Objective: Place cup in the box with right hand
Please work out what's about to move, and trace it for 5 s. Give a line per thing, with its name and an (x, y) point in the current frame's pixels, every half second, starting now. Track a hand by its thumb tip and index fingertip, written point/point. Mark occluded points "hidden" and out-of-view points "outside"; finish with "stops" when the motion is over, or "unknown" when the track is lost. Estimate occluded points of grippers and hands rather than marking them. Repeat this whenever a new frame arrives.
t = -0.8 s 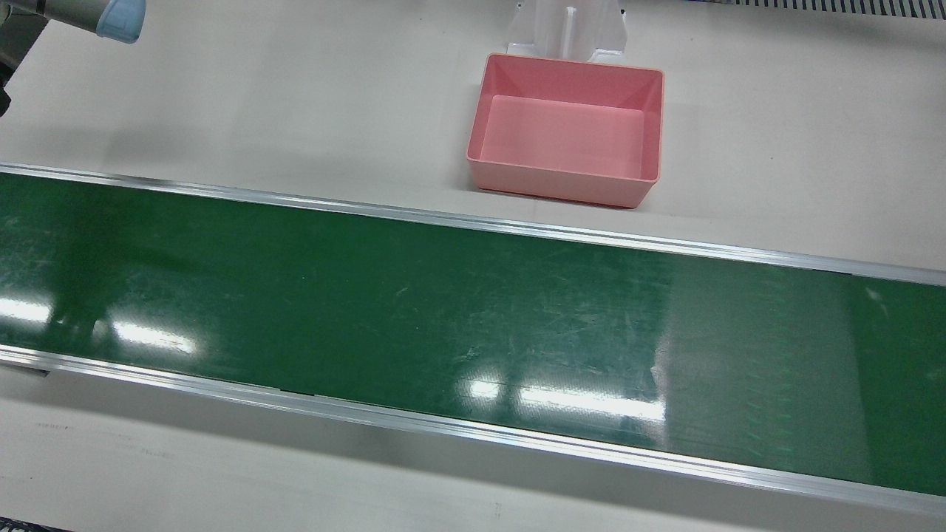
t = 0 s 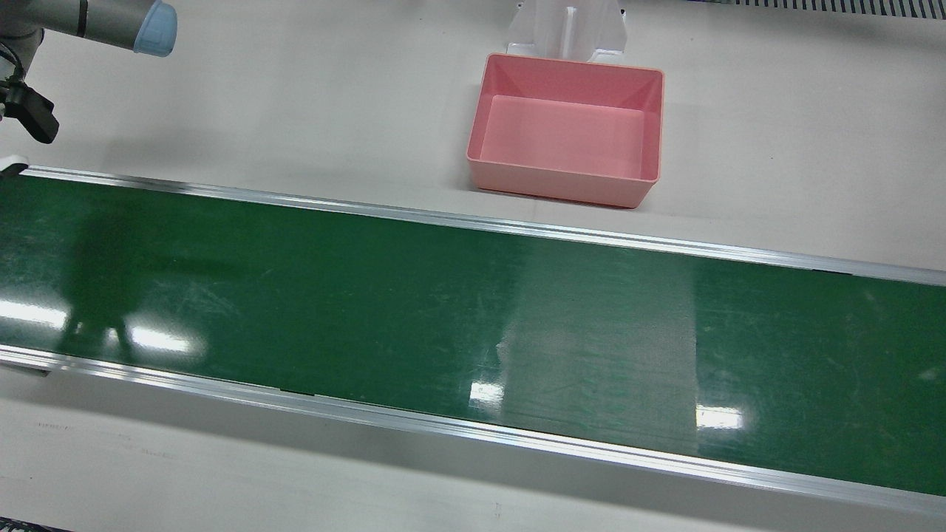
light blue plastic cup: hidden hidden hidden (882, 368) (779, 353) (677, 337) (573, 323) (470, 309) (374, 296) (281, 283) (197, 272)
white five-fingered robot hand: (25, 166)/(0, 281) (39, 168)/(0, 285) (53, 170)/(0, 290) (63, 173)/(0, 294) (67, 178)/(0, 297) (72, 183)/(0, 300) (71, 178)/(0, 299) (70, 173)/(0, 297) (71, 172)/(1, 298) (73, 173)/(3, 300) (78, 186)/(4, 306)

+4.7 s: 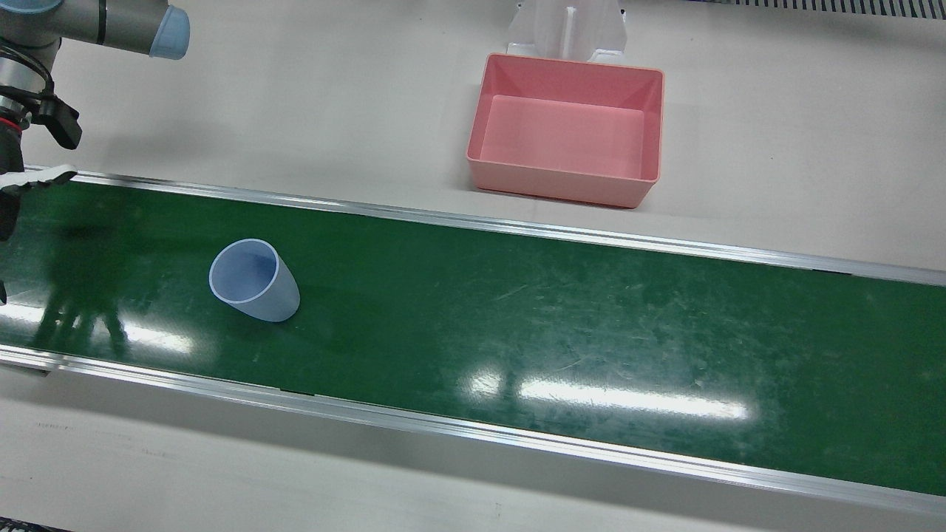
light blue plastic cup: (253, 279) (173, 268) (93, 257) (38, 237) (14, 204) (115, 157) (304, 98) (490, 43) (508, 91) (526, 140) (532, 141)
white five-fingered robot hand: (74, 173)/(3, 300) (80, 192)/(5, 309) (87, 211)/(6, 318) (82, 213)/(6, 310) (63, 193)/(2, 279) (150, 146)/(123, 219) (313, 79)/(335, 139) (474, 13)/(543, 60) (495, 8)/(566, 56) (516, 3)/(588, 52) (339, 82)/(390, 128)

